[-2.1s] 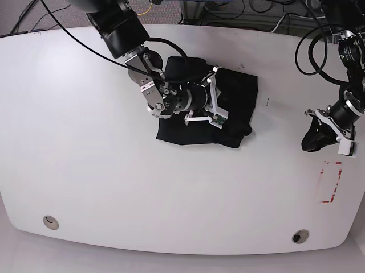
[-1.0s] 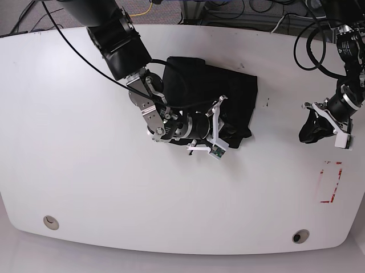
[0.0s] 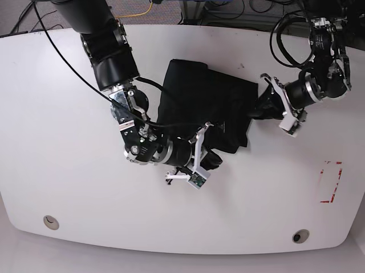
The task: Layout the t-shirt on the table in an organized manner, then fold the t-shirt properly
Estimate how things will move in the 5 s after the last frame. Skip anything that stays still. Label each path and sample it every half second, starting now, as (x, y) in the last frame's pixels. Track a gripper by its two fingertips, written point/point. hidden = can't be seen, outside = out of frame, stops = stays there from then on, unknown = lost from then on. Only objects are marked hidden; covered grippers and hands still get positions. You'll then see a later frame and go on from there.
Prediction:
robot's left gripper: (252, 119)/(249, 117) (213, 94)/(211, 92) (223, 99)/(220, 97) (232, 116)/(230, 114) (231, 124)/(228, 122) (218, 96)/(215, 93) (210, 77)/(208, 75) (221, 78)/(219, 75) (218, 108)/(216, 105) (186, 126)/(183, 124) (170, 129)/(166, 127)
robot's right gripper: (217, 163)/(215, 166) (184, 140)/(182, 142) (177, 120)/(175, 122) (183, 93)/(181, 95) (180, 109)/(178, 111) (184, 131)/(182, 133) (188, 143)/(186, 145) (181, 151)/(179, 152) (169, 159)/(167, 161) (131, 153)/(129, 155) (114, 160)/(111, 161)

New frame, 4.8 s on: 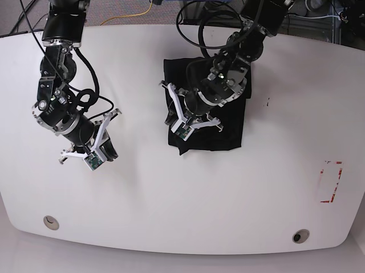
robot's left gripper: (171, 130)/(168, 128) (175, 124)/(171, 122) (181, 122)/(178, 119) (234, 130)/(230, 130) (283, 133)/(280, 134) (315, 136)/(312, 136) (317, 132)/(313, 133) (316, 130)/(312, 130) (307, 124)/(304, 124) (295, 120)/(292, 120) (279, 116)/(276, 115)
robot's right gripper: (115, 159)/(112, 161) (115, 159)/(112, 161) (115, 159)/(113, 161) (164, 136)/(150, 151) (198, 146)/(183, 161) (214, 136)/(200, 148) (227, 126)/(214, 136) (221, 135)/(219, 136) (220, 149)/(219, 149) (220, 162)/(219, 163) (229, 162)/(215, 174)

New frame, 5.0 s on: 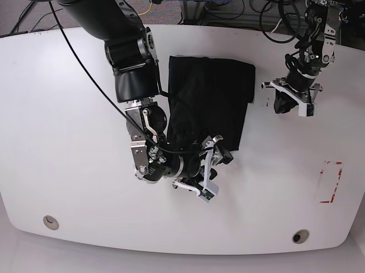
black t-shirt: (209, 106) (209, 106) (209, 106) (209, 106) (209, 106) (209, 106) (207, 108) (206, 109) (206, 109) (206, 109) (229, 112)
robot's left gripper: (279, 116)/(276, 115) (234, 120)/(231, 118) (221, 120)/(217, 118) (263, 131)/(259, 131) (270, 132)/(266, 132) (272, 141)/(268, 140) (293, 146)/(289, 146) (272, 137)/(268, 137) (214, 126)/(211, 125) (186, 128)/(183, 127) (219, 125)/(216, 124)
robot's right gripper: (229, 162)/(215, 174) (216, 178)/(190, 204) (172, 140)/(149, 162) (171, 140)/(146, 154) (171, 149)/(145, 166) (186, 136)/(183, 138) (207, 132)/(204, 134) (209, 147)/(206, 150) (165, 167)/(161, 170) (132, 171)/(129, 174) (131, 160)/(128, 162)

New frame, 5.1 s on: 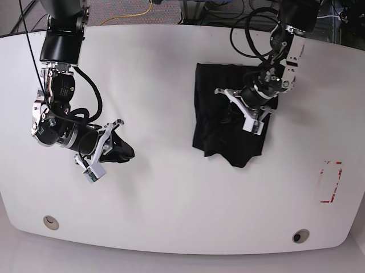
black t-shirt: (234, 112) (284, 103) (291, 104) (291, 104) (318, 107) (347, 99) (350, 98) (353, 98) (356, 97) (360, 88) (359, 86)
robot's left gripper: (232, 124)/(229, 123) (287, 120)/(284, 120) (290, 128)/(287, 126) (263, 113)/(259, 112) (297, 109)/(294, 108) (334, 93)/(331, 92) (321, 109)/(318, 108) (313, 124)/(310, 123) (321, 125)/(318, 125) (345, 122)/(342, 122) (337, 145)/(333, 145)
robot's right gripper: (132, 157)/(128, 160) (133, 153)/(129, 155) (135, 153)/(131, 156) (135, 153)/(132, 156) (137, 151)/(133, 154) (141, 146)/(138, 149) (141, 146)/(138, 149) (141, 146)/(138, 149) (142, 141)/(139, 144) (143, 137)/(140, 139) (144, 138)/(141, 141)

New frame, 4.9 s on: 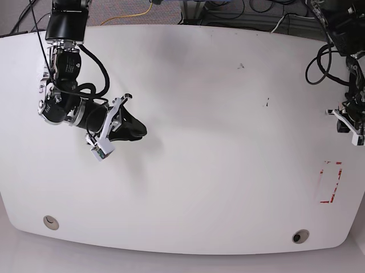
robot's left gripper: (341, 137)/(338, 137) (335, 158)/(331, 157) (347, 153)/(343, 152) (315, 137)/(308, 137) (283, 85)/(277, 84) (278, 29)/(271, 27) outside outside outside (260, 1)/(255, 1) unknown
robot's right gripper: (144, 136)/(141, 139) (152, 146)/(148, 149) (167, 144)/(162, 147) (126, 139)/(121, 141) (108, 96)/(103, 98) (112, 39)/(107, 41) outside outside outside outside unknown

